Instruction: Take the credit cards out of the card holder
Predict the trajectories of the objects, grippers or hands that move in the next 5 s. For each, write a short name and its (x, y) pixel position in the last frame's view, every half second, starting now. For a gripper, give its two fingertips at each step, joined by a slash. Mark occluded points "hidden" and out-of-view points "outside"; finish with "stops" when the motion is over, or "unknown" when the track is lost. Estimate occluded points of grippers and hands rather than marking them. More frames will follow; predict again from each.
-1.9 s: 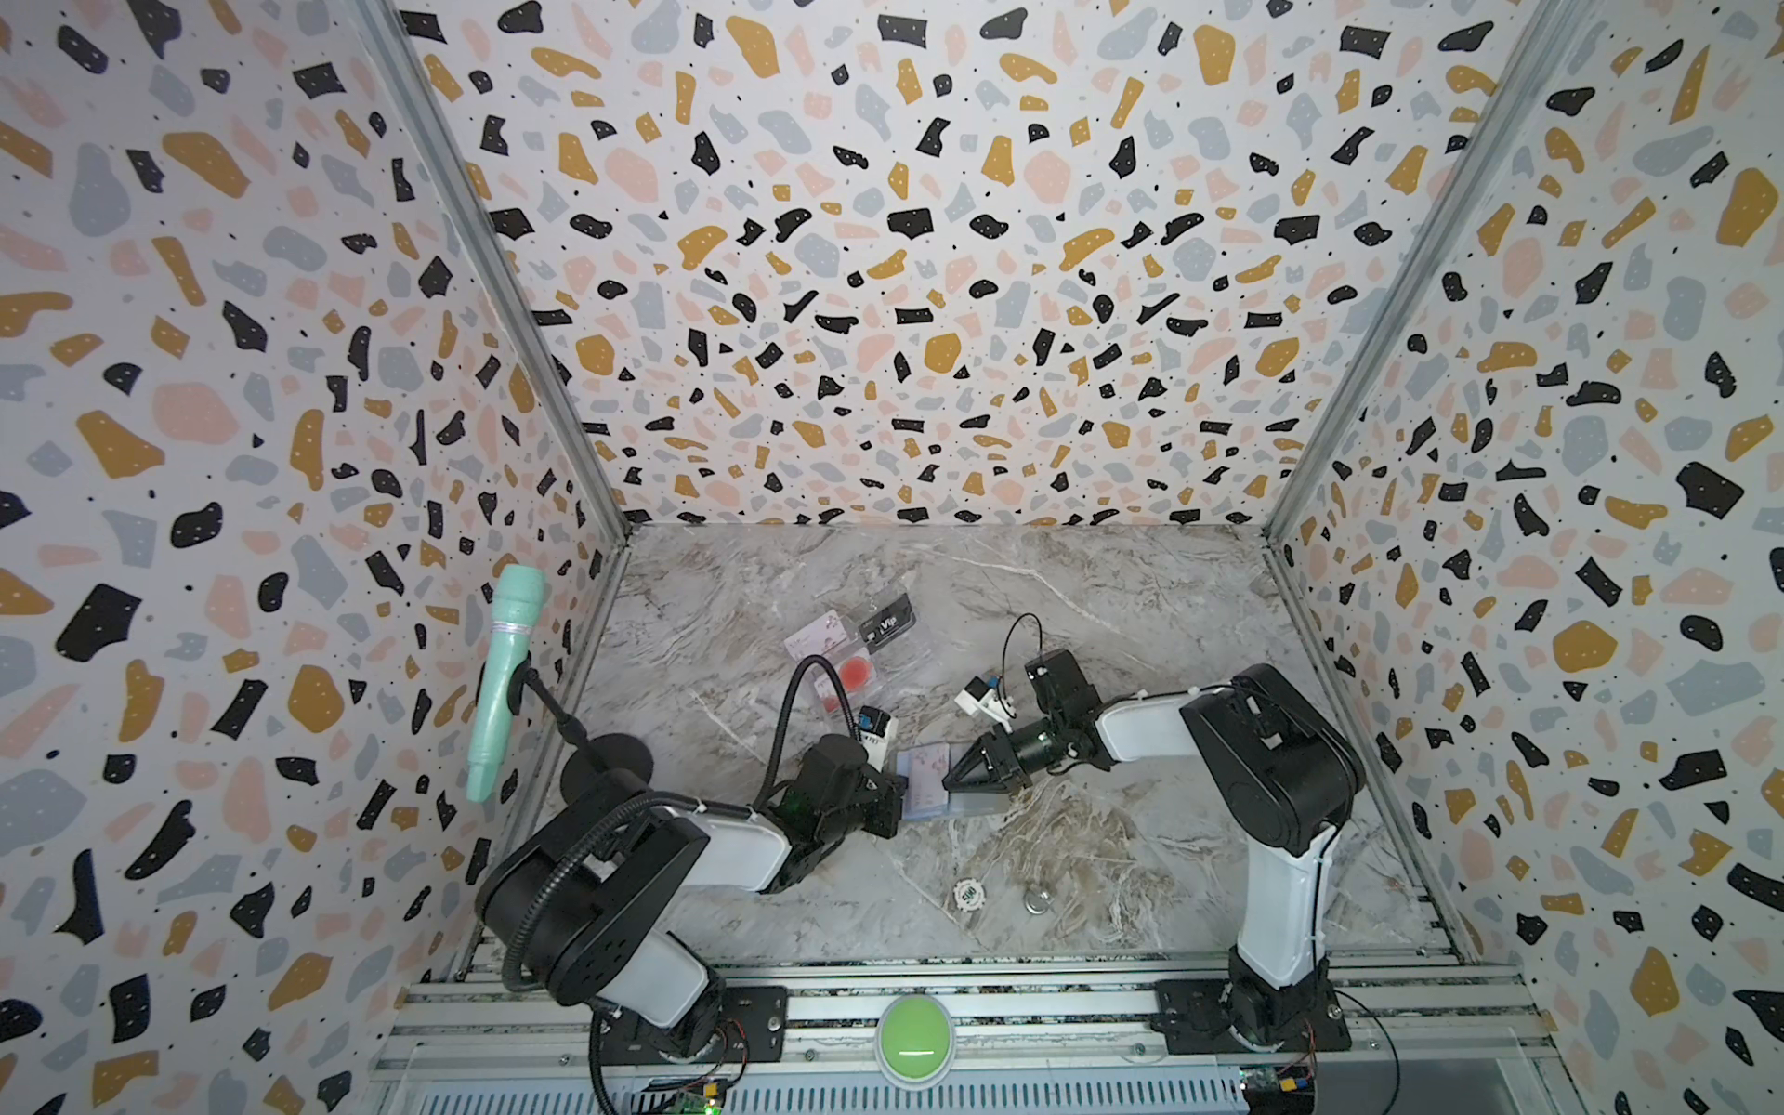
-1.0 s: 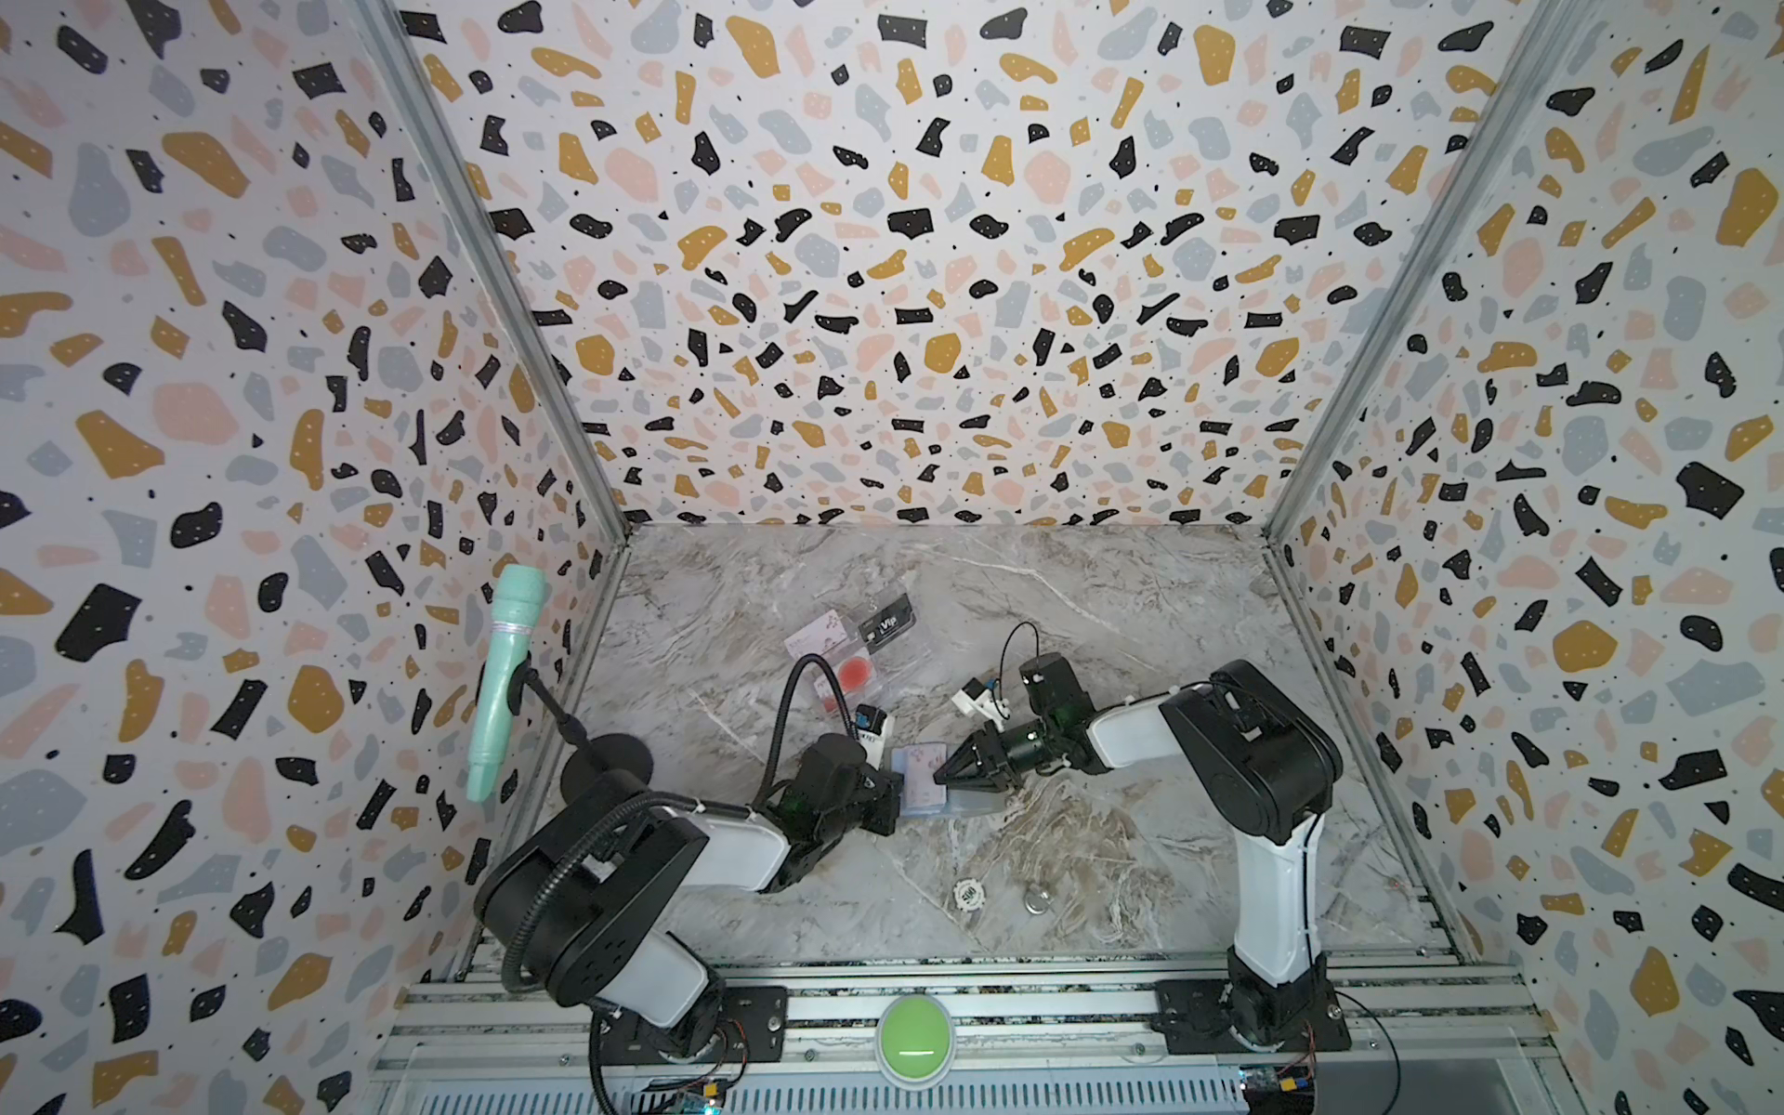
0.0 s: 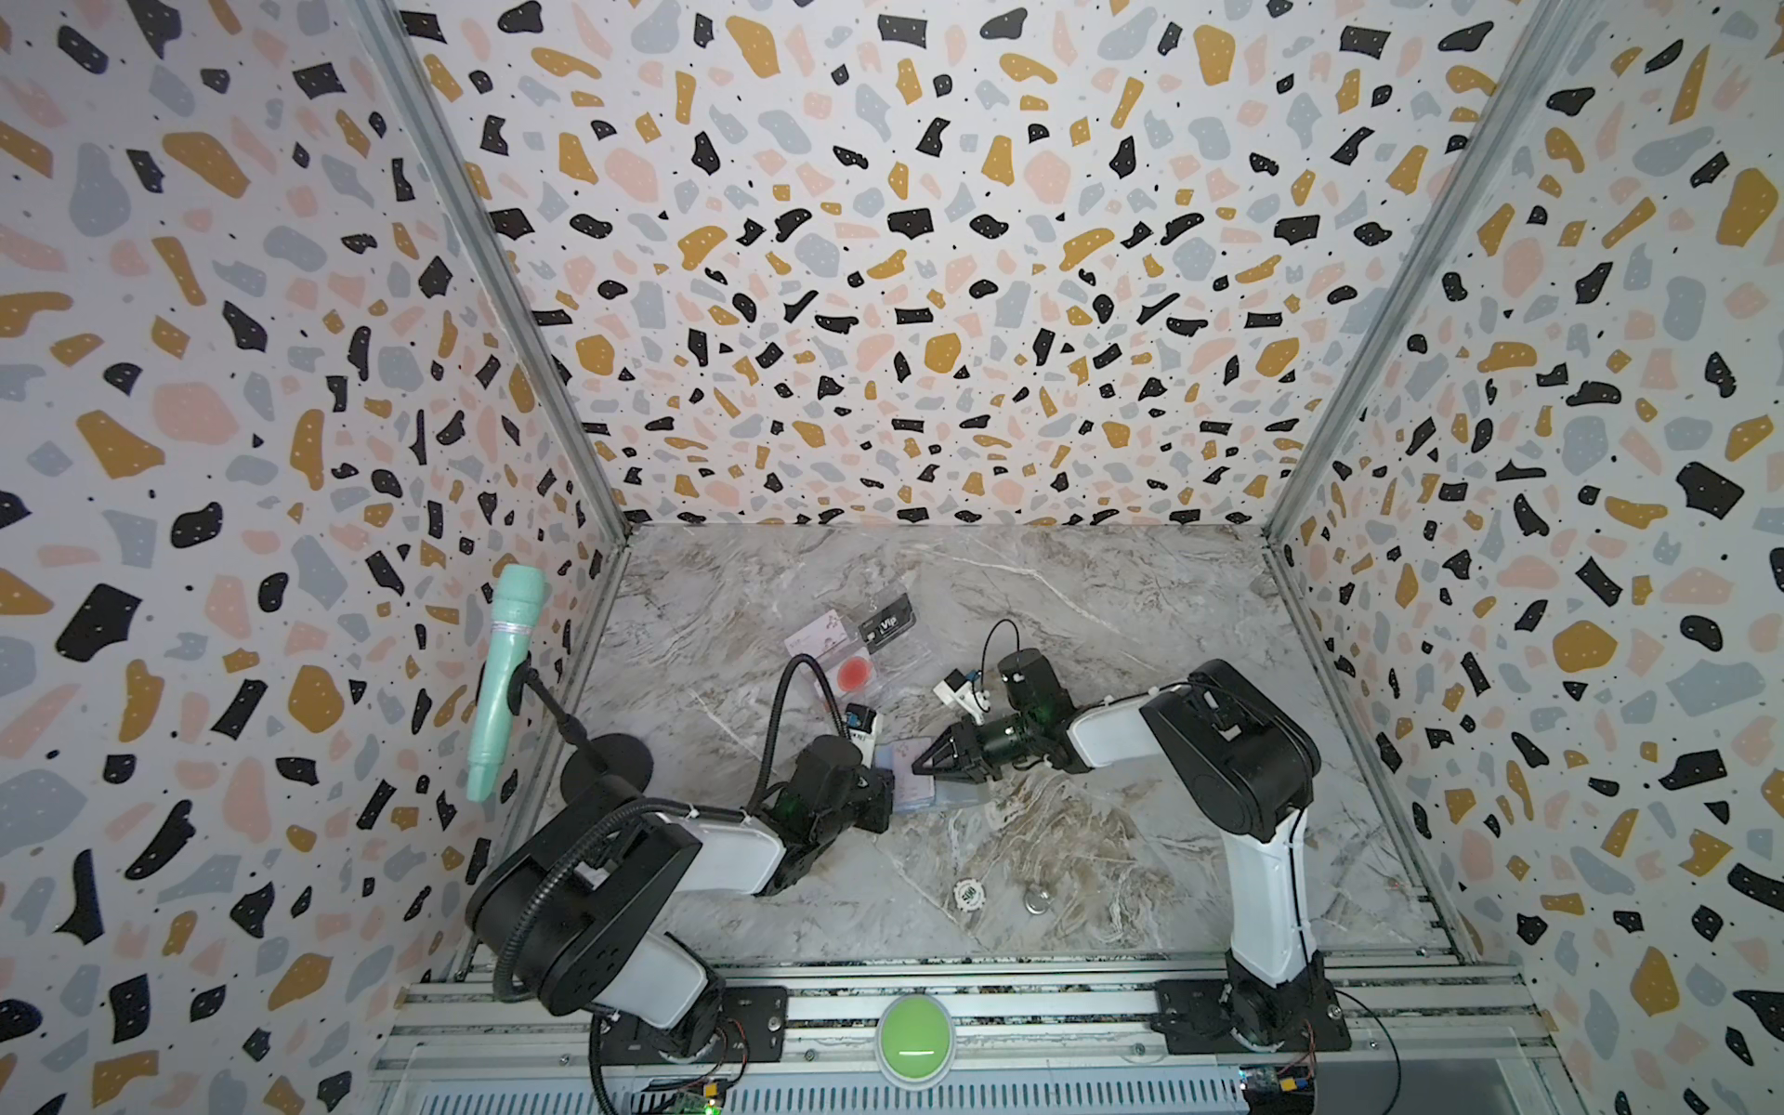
pale pink patterned card: (911, 775) (911, 775) (911, 775) (910, 775) (909, 776) (909, 777) (910, 776) (913, 773) (923, 769) (944, 756) (966, 732)
robot's right gripper: (911, 771)/(917, 775) (912, 775)/(915, 778) (921, 787)/(923, 790) (921, 784)/(922, 786) (920, 782)/(921, 784) (921, 787)/(923, 789) (921, 786)/(922, 787) (929, 783)/(930, 784) (940, 779)/(940, 779) (957, 765)/(957, 765) (982, 748)/(982, 748)

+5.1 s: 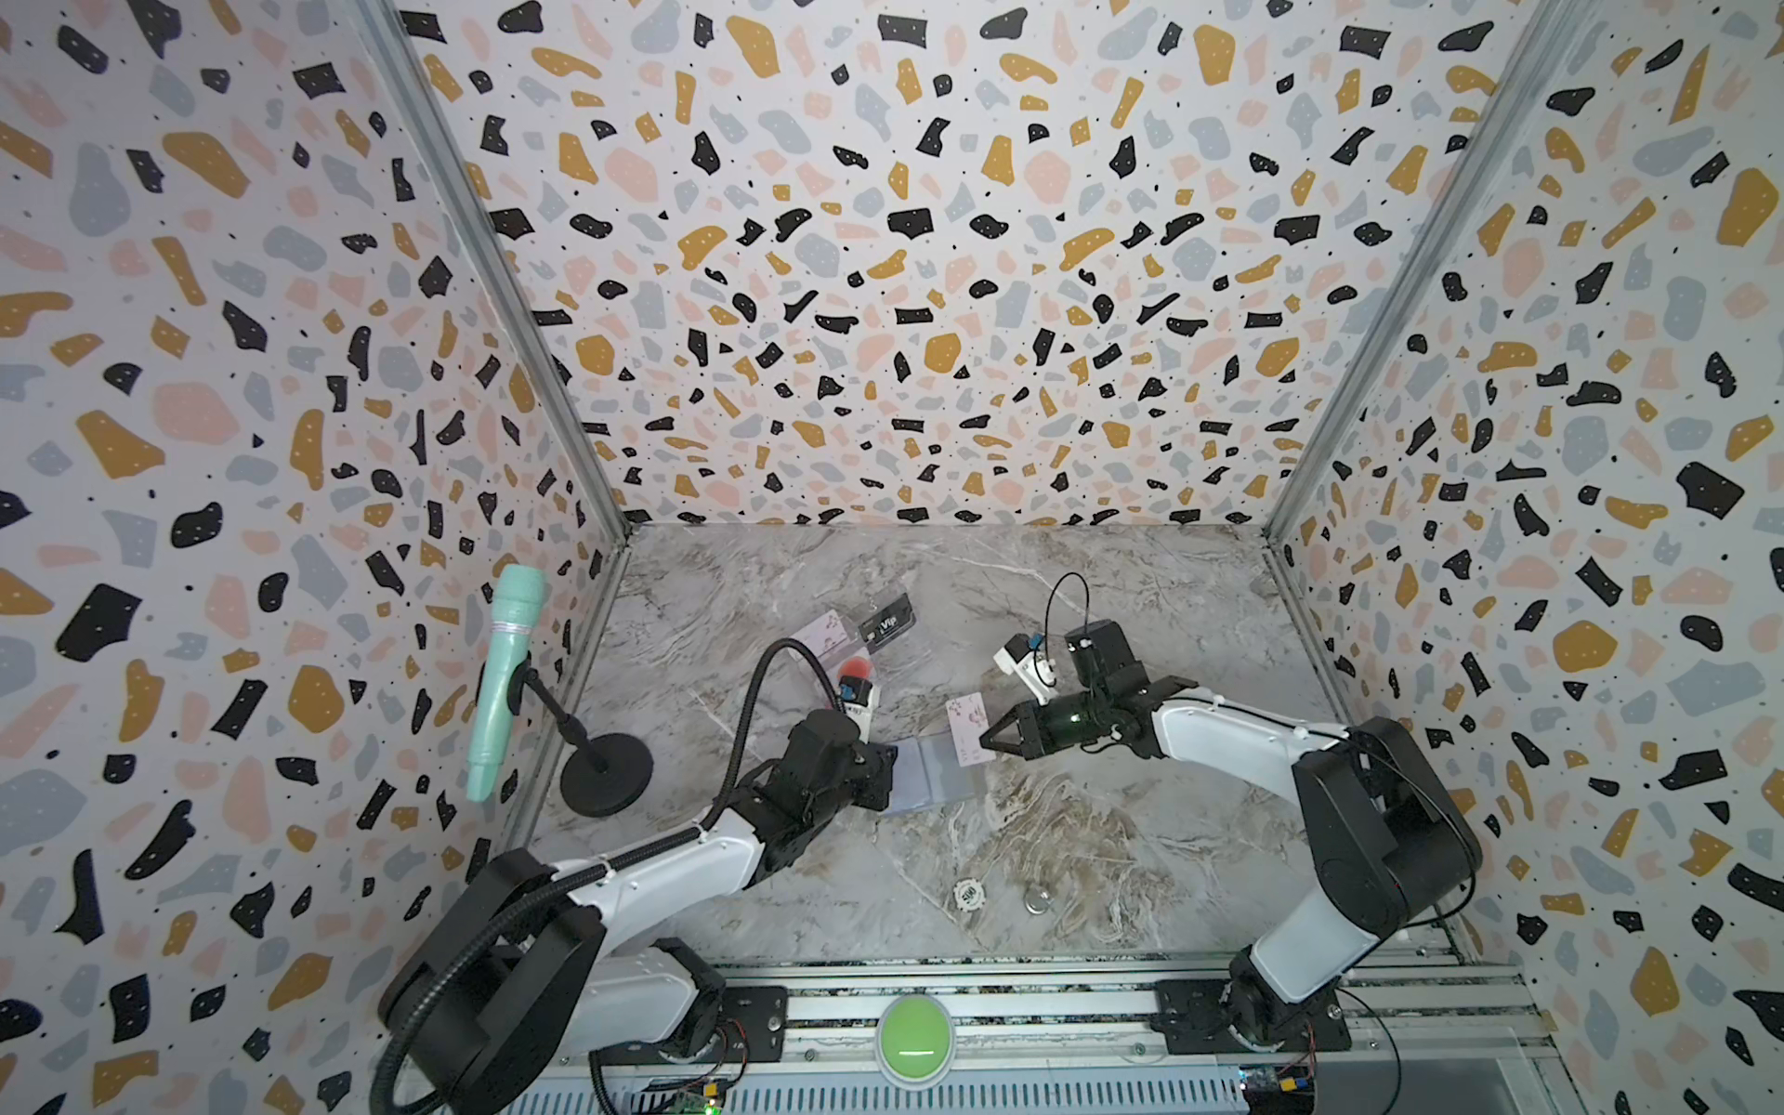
pale pink patterned card: (970, 728) (964, 721) (958, 714) (955, 710) (950, 708) (923, 680) (885, 656) (850, 649) (822, 644) stops
robot's left gripper: (881, 748)/(895, 752) (900, 704)/(927, 713) (926, 693)/(939, 700) (938, 696)/(940, 697) (939, 700)/(940, 700) (932, 704)/(932, 704) (880, 625)/(880, 625) (837, 605)/(838, 605) (822, 620)/(822, 620) stops
robot's right gripper: (982, 743)/(982, 743) (980, 722)/(980, 722) (978, 717)/(978, 717) (968, 724)/(967, 724) (963, 722)/(963, 722) (961, 717)/(961, 701) (990, 707)/(1019, 686) (1014, 716)/(1054, 696) stops

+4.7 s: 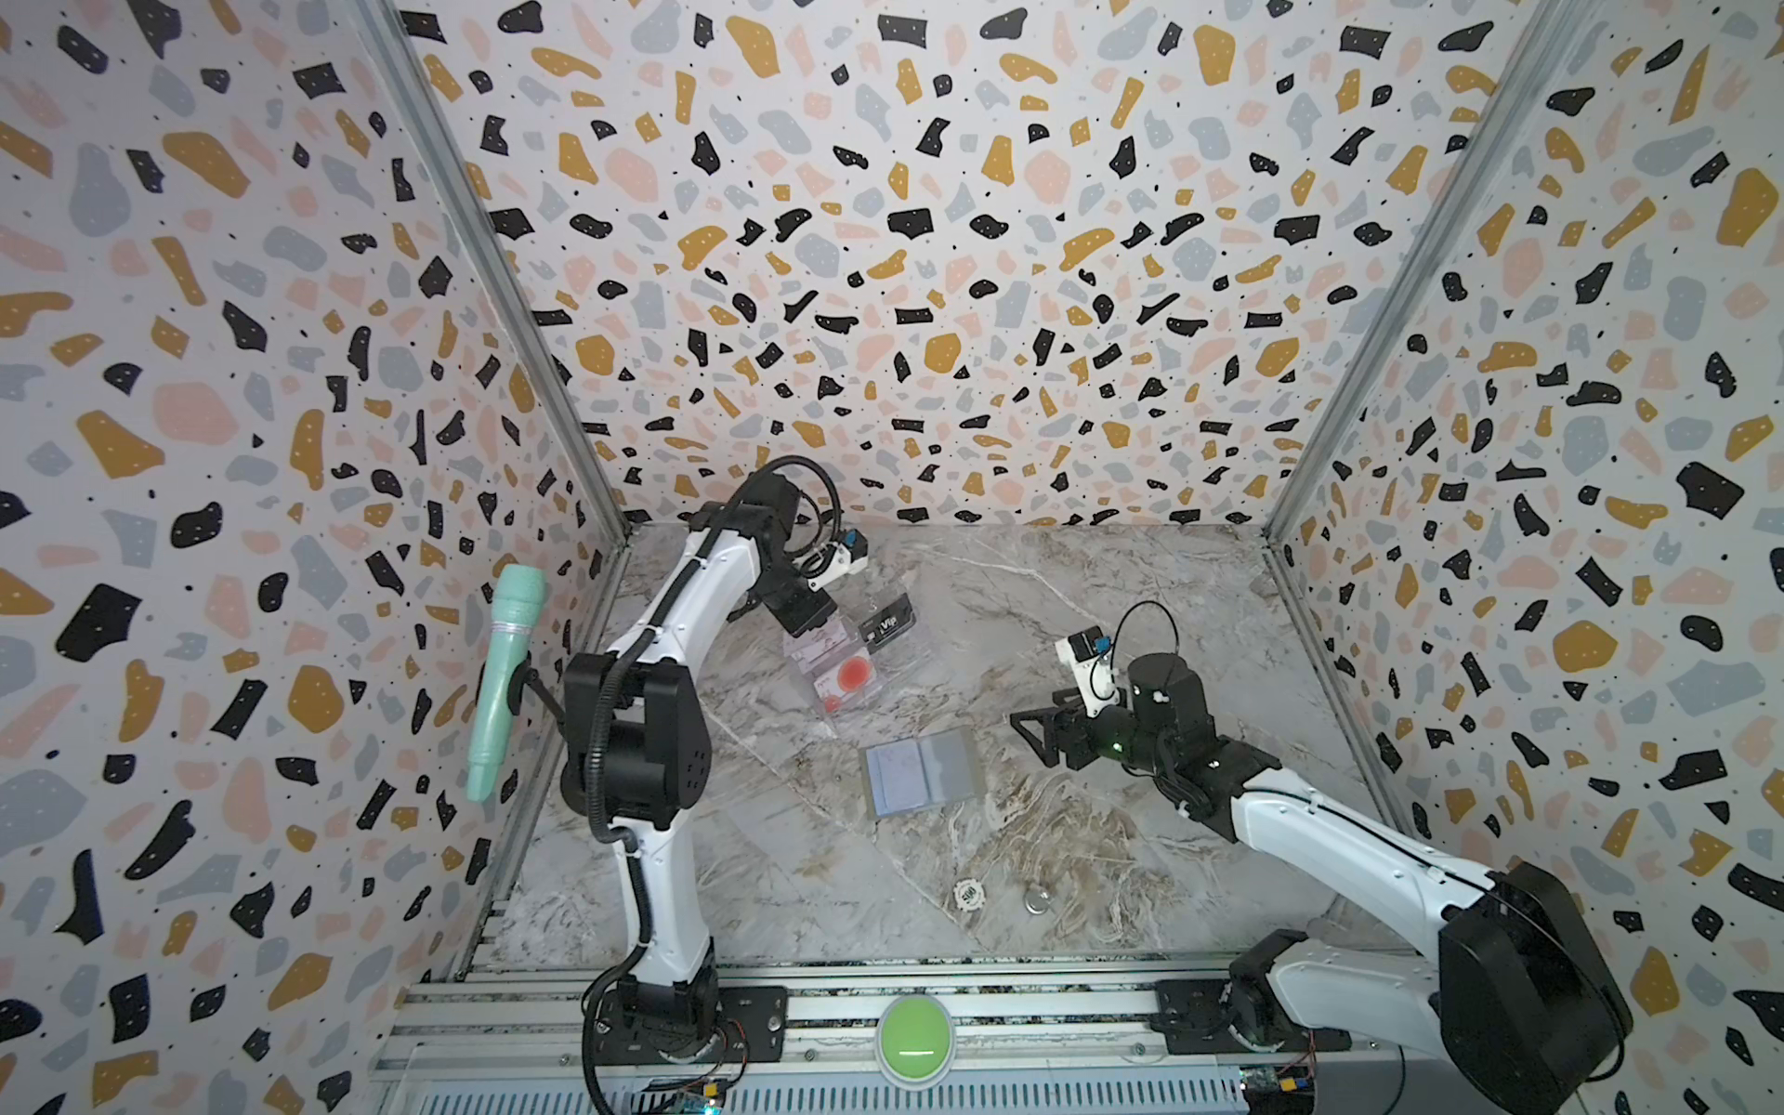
robot's left gripper: (825, 623)/(825, 623) (834, 622)/(834, 622) (834, 622)/(834, 622) (822, 614)/(828, 620) (803, 611)/(815, 618) (861, 759)/(873, 763) (857, 790)/(862, 790) stops
robot's right gripper: (1012, 719)/(1052, 699) (1012, 724)/(1051, 704) (1012, 724)/(1051, 705) (1012, 728)/(1051, 708) (994, 738)/(1036, 716) (964, 740)/(1007, 715) (936, 753)/(979, 728) (890, 778)/(928, 750) (900, 779)/(930, 757) (930, 769)/(948, 756) (964, 760)/(983, 748)

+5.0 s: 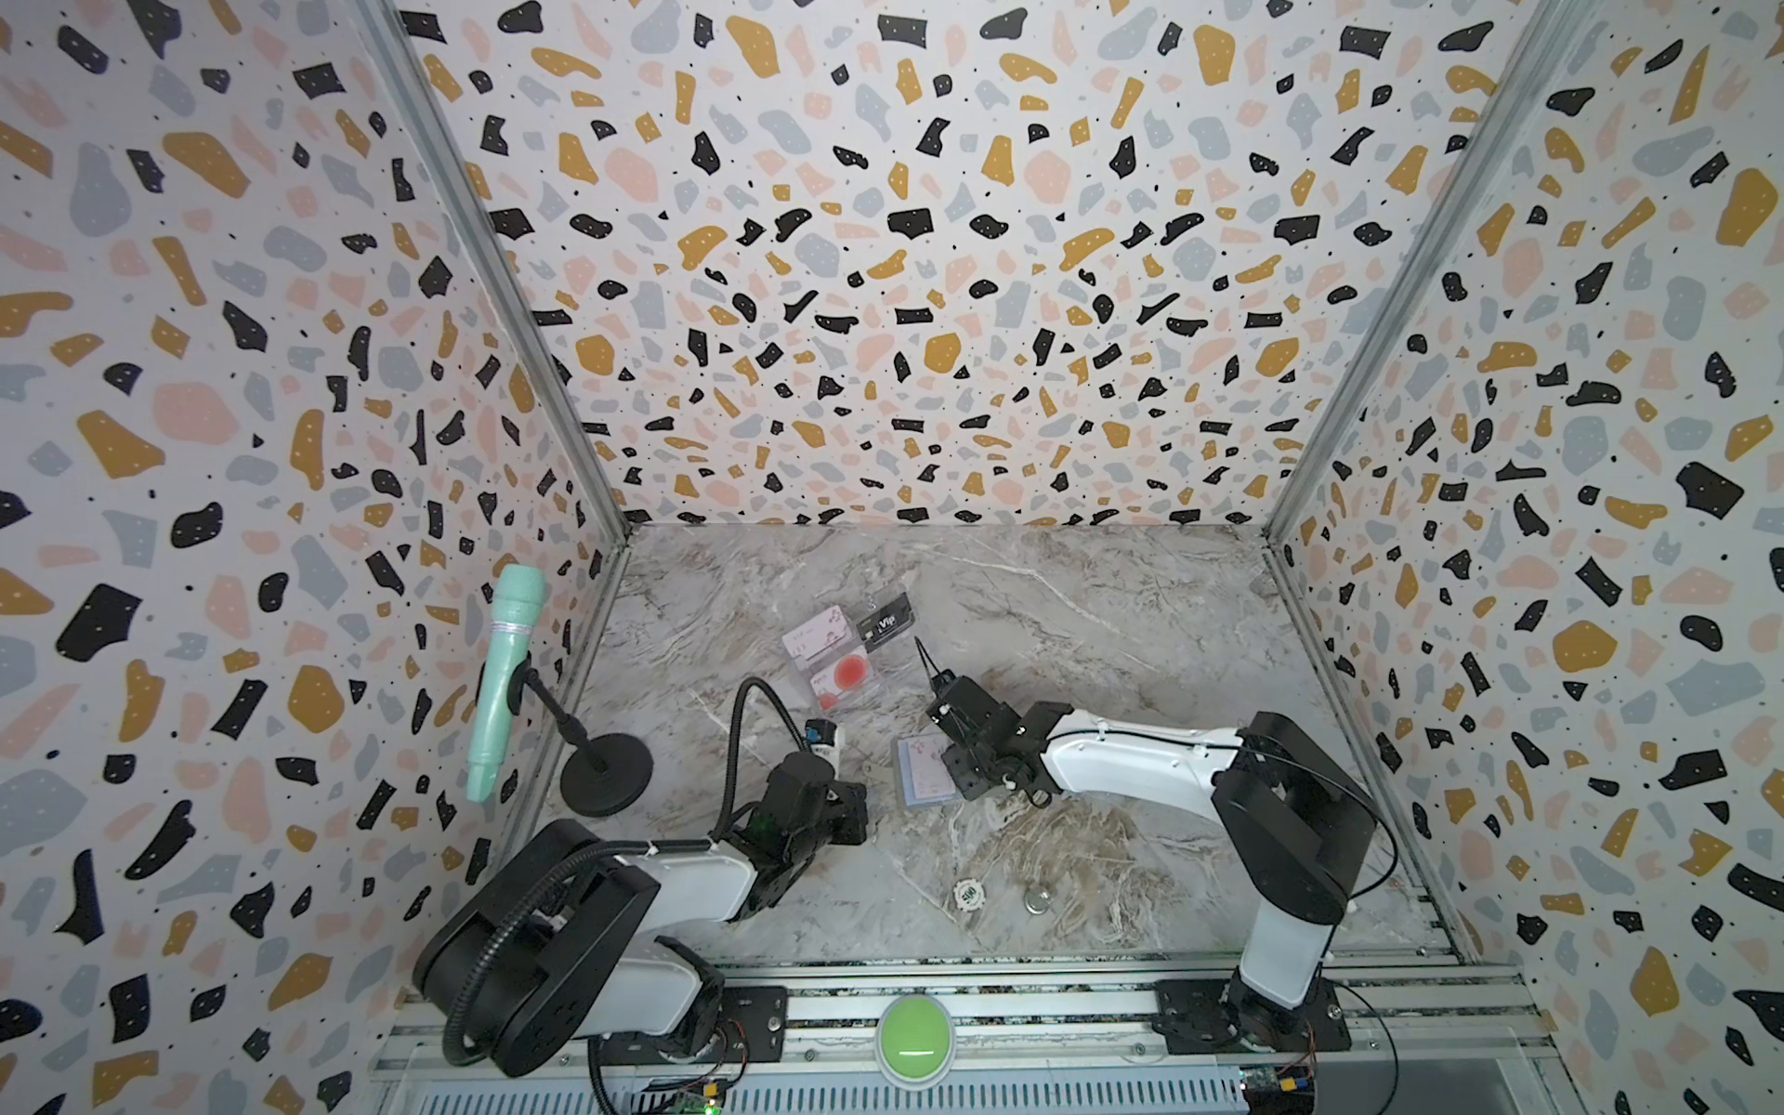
robot's left gripper: (863, 792)/(865, 792) (896, 755)/(898, 756) (907, 771)/(908, 771) (920, 769)/(920, 769) (917, 777)/(917, 777) (918, 776)/(918, 776) (918, 776)/(918, 776) (917, 777)/(917, 777) (917, 776)/(917, 776) (917, 774)/(917, 774) (902, 770)/(902, 770)
robot's right gripper: (964, 760)/(983, 748) (975, 753)/(994, 742) (969, 749)/(997, 737) (936, 758)/(958, 753) (934, 771)/(952, 769) (933, 762)/(949, 763) (933, 763)/(947, 766) (939, 759)/(954, 762) (935, 762)/(947, 765) stops

